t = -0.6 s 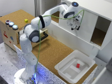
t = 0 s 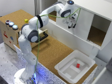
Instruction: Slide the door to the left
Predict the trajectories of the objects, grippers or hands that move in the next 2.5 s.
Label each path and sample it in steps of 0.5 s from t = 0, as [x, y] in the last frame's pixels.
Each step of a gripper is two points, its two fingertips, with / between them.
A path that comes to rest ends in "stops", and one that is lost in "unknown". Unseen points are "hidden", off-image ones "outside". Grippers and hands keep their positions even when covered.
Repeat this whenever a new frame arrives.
white sliding cabinet door: [74, 19] [71, 18] [68, 16] [65, 15] [62, 13] [60, 12]
gripper: [71, 22]/[69, 21] [68, 21]/[66, 20] [65, 19]/[63, 19] [62, 18]/[60, 17] [59, 16]/[57, 16] [53, 15]/[51, 14]

